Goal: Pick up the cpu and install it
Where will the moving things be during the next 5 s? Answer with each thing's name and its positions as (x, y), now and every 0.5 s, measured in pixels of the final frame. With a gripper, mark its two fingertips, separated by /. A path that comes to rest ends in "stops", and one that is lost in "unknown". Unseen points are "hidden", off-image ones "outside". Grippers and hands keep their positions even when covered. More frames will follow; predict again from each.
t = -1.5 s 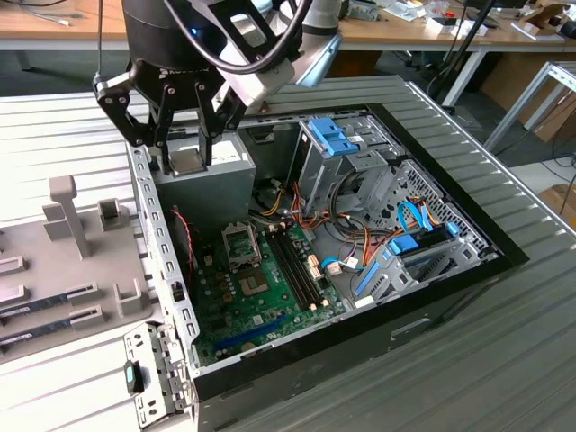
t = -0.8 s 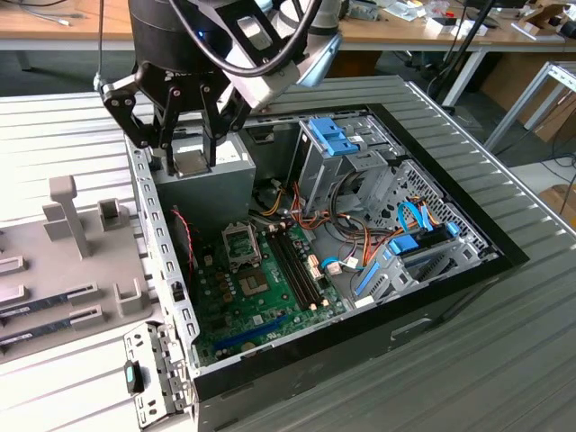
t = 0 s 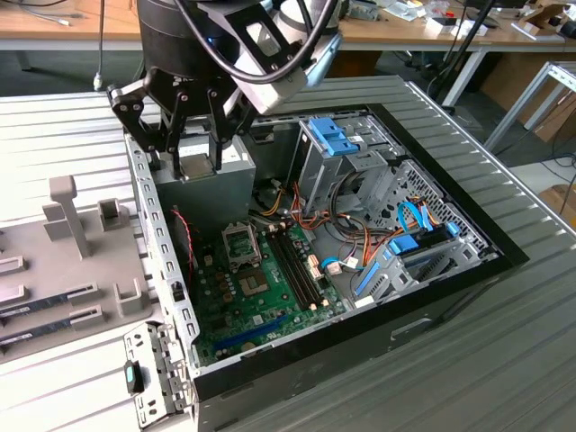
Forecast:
square silver CPU chip: (196, 167) (199, 169) (202, 171) (205, 173) (210, 174) (215, 175) (221, 176) (227, 178) (233, 178) (239, 179) (244, 180)
gripper: (213, 164)/(178, 172) (216, 166)/(182, 173) (219, 167)/(185, 175) (221, 169)/(187, 177) (224, 171)/(190, 179) (231, 172)/(198, 180) (236, 173)/(204, 181) (242, 174)/(210, 182) (247, 175)/(215, 182) (252, 176)/(221, 183) (256, 176)/(226, 183)

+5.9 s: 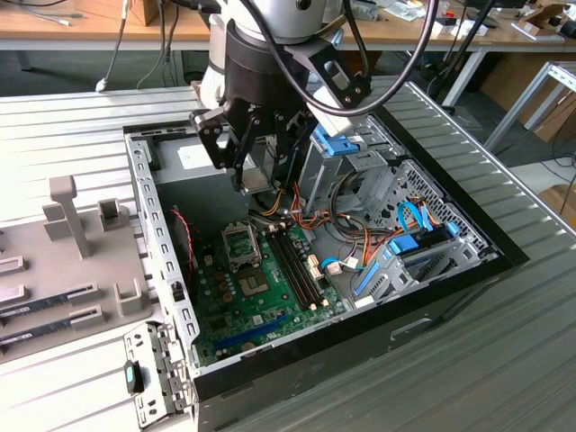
square silver CPU chip: (255, 181) (260, 182) (266, 182) (271, 183) (275, 184) (280, 185) (284, 186) (289, 186) (292, 187) (296, 187) (300, 188)
gripper: (268, 177)/(238, 184) (273, 178)/(244, 185) (278, 178)/(250, 185) (284, 179)/(256, 186) (288, 180)/(260, 187) (291, 181)/(264, 188) (295, 182)/(268, 188) (299, 183)/(273, 189) (303, 184)/(277, 190) (305, 184)/(280, 191) (310, 185)/(285, 192)

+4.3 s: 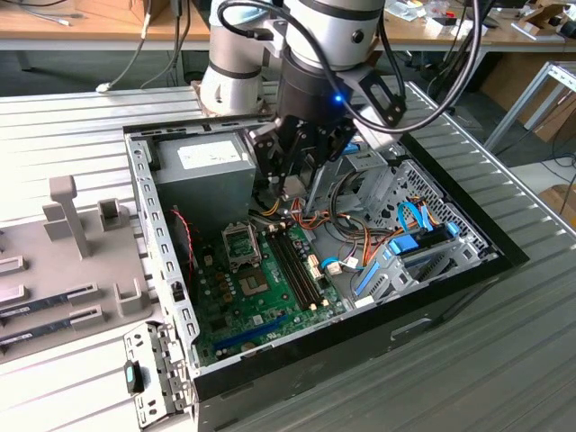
square silver CPU chip: (294, 187) (298, 188) (302, 188) (305, 189) (309, 190) (312, 191) (315, 192) (317, 194) (318, 195) stops
gripper: (304, 184)/(279, 191) (308, 185)/(283, 191) (312, 186)/(287, 192) (315, 186)/(290, 193) (320, 187)/(296, 194) (322, 188)/(299, 195) (324, 190)/(301, 196) (326, 191)/(303, 198) (328, 193)/(305, 199) stops

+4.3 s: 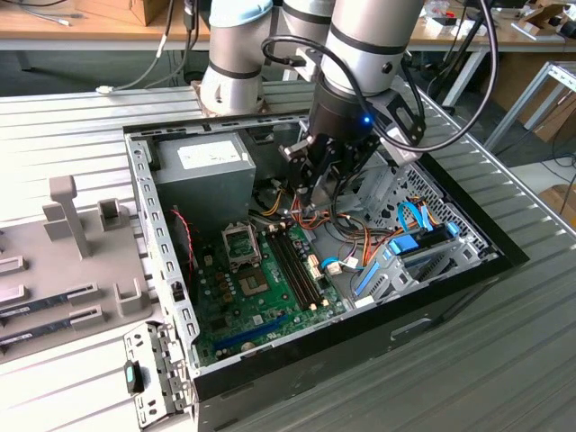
square silver CPU chip: (320, 196) (318, 198) (316, 200) (315, 202) (313, 204) (312, 205) stops
gripper: (328, 193)/(306, 200) (330, 194)/(307, 201) (331, 195)/(308, 202) (328, 197)/(305, 204) (323, 199)/(300, 206) (320, 201)/(297, 208) stops

